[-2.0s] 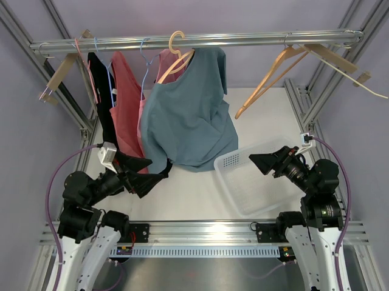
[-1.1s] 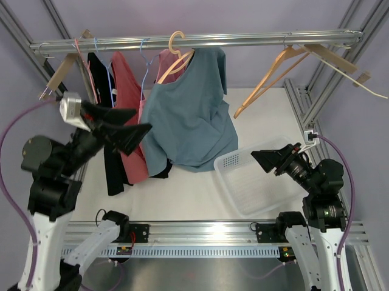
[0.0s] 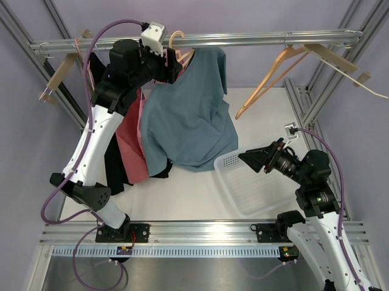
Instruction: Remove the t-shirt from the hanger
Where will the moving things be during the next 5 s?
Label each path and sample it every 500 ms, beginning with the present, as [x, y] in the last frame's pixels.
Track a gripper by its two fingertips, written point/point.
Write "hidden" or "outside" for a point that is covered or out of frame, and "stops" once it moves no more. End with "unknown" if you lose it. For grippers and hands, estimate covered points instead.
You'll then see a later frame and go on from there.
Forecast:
blue-grey t-shirt: [190, 116] [189, 116] [190, 116] [190, 116] [193, 117] [195, 118] [194, 118] [194, 116] [195, 116] [199, 116] [201, 119]
beige plastic hanger: [181, 70] [181, 70] [181, 70] [181, 70] [182, 71] [184, 71] [184, 70] [187, 69] [194, 72] [199, 80] [194, 86]
robot's left gripper: [167, 60]/[182, 66] [169, 73]/[179, 77] [170, 66]/[180, 70] [172, 67]/[178, 69] [175, 68]/[177, 69] [176, 68]/[178, 69] [177, 68]/[179, 69] [175, 65]/[177, 66] [182, 64]/[184, 65] [178, 75]/[180, 77] [184, 84]/[187, 85]
robot's right gripper: [240, 154]/[246, 151] [240, 156]/[247, 153] [240, 157]/[247, 154] [240, 158]/[247, 154] [240, 158]/[247, 154] [240, 157]/[246, 154] [240, 156]/[246, 153] [237, 156]/[244, 152] [235, 153]/[242, 150] [216, 163]/[223, 157] [182, 169]/[194, 156]

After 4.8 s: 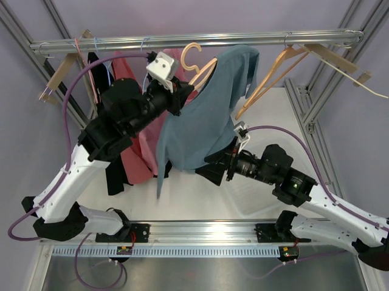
blue-grey t-shirt: [203, 116] [198, 123] [196, 126] [194, 129] [189, 131] [176, 127] [172, 116] [183, 129] [193, 141] [206, 149] [264, 109]
beige plastic hanger: [202, 85] [184, 88] [177, 91] [172, 96] [166, 98] [146, 96] [122, 109] [129, 125] [137, 142] [141, 154] [135, 143]
robot's left gripper: [189, 84]/[192, 85] [172, 80]/[175, 81] [164, 86]/[168, 87] [168, 88]/[172, 89] [162, 90]/[166, 91] [130, 68]/[134, 68] [107, 96]/[109, 97] [135, 131]/[137, 133] [137, 142]/[139, 144] [133, 141]/[134, 143] [103, 131]/[104, 133]
robot's right gripper: [197, 169]/[205, 158] [168, 173]/[185, 159] [180, 183]/[199, 167] [163, 185]/[178, 172] [154, 209]/[154, 209] [148, 230]/[148, 230] [193, 165]/[193, 165] [239, 116]/[239, 116] [221, 125]/[239, 116] [227, 133]/[228, 133] [286, 63]/[287, 63]

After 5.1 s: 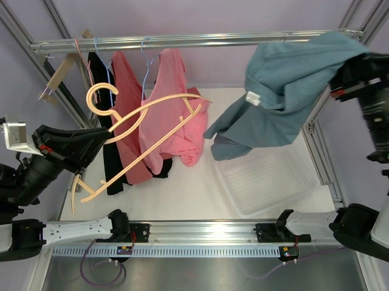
blue-grey t-shirt: [284, 95] [281, 140] [272, 162] [262, 178] stops
beige plastic hanger: [133, 139] [148, 138] [150, 135] [161, 129] [180, 118] [203, 95] [225, 74] [230, 70] [228, 72] [231, 71] [236, 69]
robot's left gripper: [108, 130]/[109, 131] [135, 129]/[137, 131] [136, 126]/[138, 128] [151, 118]/[154, 119] [182, 110]/[185, 111] [208, 80]/[210, 82] [227, 56]/[229, 57] [226, 56]/[229, 57] [227, 59]/[229, 61] [226, 62]/[229, 63] [199, 64]/[218, 73]
robot's right gripper: [327, 41]/[328, 40] [291, 80]/[292, 80] [300, 131]/[300, 132] [259, 171]/[265, 173] [267, 159]/[285, 163] [271, 167]/[271, 167] [262, 166]/[262, 166] [258, 167]/[258, 167] [257, 166]/[257, 166] stops

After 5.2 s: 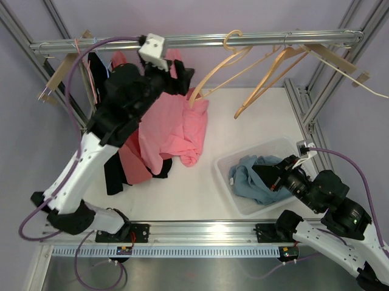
light pink t-shirt: [171, 115] [171, 115] [171, 115] [171, 115] [166, 117] [158, 126] [152, 134] [149, 138] [149, 151] [167, 139] [185, 155]
notched blue wire hanger: [151, 76] [151, 76] [151, 76] [149, 77] [144, 79] [134, 95] [123, 107] [116, 111] [110, 113] [111, 130] [119, 159]
dark red t-shirt: [139, 121] [139, 121] [139, 121] [139, 121] [139, 121] [139, 121] [139, 121] [141, 122] [143, 122] [145, 123] [146, 123]
robot's left gripper: [172, 62]/[193, 69] [131, 86]/[148, 86] [141, 88]/[147, 88] [146, 88]/[147, 88] [140, 81]/[140, 82] [128, 104]/[128, 104] [123, 113]/[123, 113] [118, 117]/[118, 117] [101, 111]/[101, 111] [96, 133]/[96, 133] [100, 168]/[100, 169]
robot's right gripper: [253, 165]/[254, 165] [248, 169]/[250, 168] [241, 170]/[243, 168] [232, 168]/[234, 166] [222, 164]/[225, 162] [177, 189]/[189, 176] [125, 206]/[140, 186] [129, 192]/[129, 192] [126, 260]/[126, 260] [171, 203]/[171, 203] [212, 133]/[212, 133]

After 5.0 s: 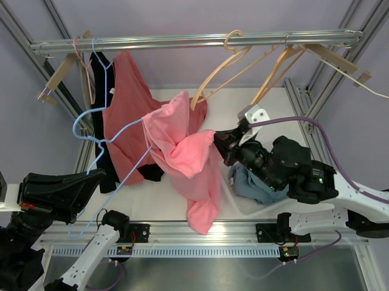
light pink t-shirt: [186, 157] [188, 167] [201, 153] [248, 119] [277, 135] [261, 168] [261, 179] [261, 180] stops
notched blue wire hanger: [120, 161] [124, 178] [116, 177] [101, 167] [113, 154] [124, 143] [132, 135] [140, 127] [153, 104] [171, 84] [179, 81]
robot's left gripper: [102, 170]/[102, 170] [106, 188]/[106, 189] [106, 188]/[106, 189] [67, 194]/[67, 194] [90, 170]/[90, 171] [106, 153]/[106, 154] [123, 134]/[124, 135] [135, 127]/[135, 127] [152, 101]/[152, 102] [171, 81]/[172, 81] [177, 78]/[178, 78]
robot's right gripper: [210, 132]/[210, 132] [184, 140]/[200, 120] [193, 134]/[193, 134] [291, 57]/[291, 57] [262, 86]/[262, 86] [285, 133]/[285, 133] [254, 171]/[265, 174] [264, 163]/[266, 164] [242, 179]/[242, 179] [238, 183]/[247, 185] [235, 174]/[250, 176]

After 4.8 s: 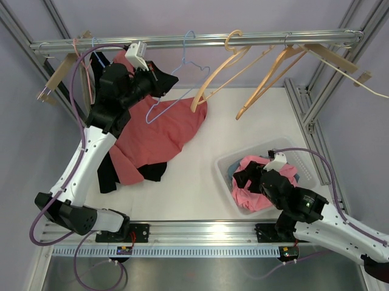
notched blue wire hanger: [178, 81] [182, 83] [185, 83] [193, 72] [187, 77] [195, 76] [189, 74] stops
dark red t-shirt: [146, 123] [146, 123] [146, 123] [146, 123] [146, 123] [148, 123] [149, 122] [150, 122] [148, 128] [134, 146] [132, 155]
plain blue wire hanger: [109, 82] [109, 82] [109, 82] [109, 82] [109, 82] [111, 82] [112, 82] [114, 82] [112, 99] [100, 115] [98, 121]
robot's left gripper: [177, 78]/[177, 78] [177, 84]/[179, 84] [159, 88]/[171, 90] [103, 91]/[121, 88] [103, 95]/[114, 92] [108, 92]/[111, 91] [113, 89]/[114, 89] [116, 88]/[116, 88] [115, 108]/[115, 108] [99, 125]/[99, 125] [98, 131]/[98, 131]
robot's right gripper: [235, 174]/[250, 177] [237, 173]/[252, 174] [243, 164]/[258, 164] [240, 164]/[255, 162] [230, 168]/[243, 164] [217, 173]/[228, 168] [208, 178]/[218, 172] [194, 188]/[205, 180] [170, 203]/[182, 189] [119, 217]/[135, 190] [98, 226]/[114, 201]

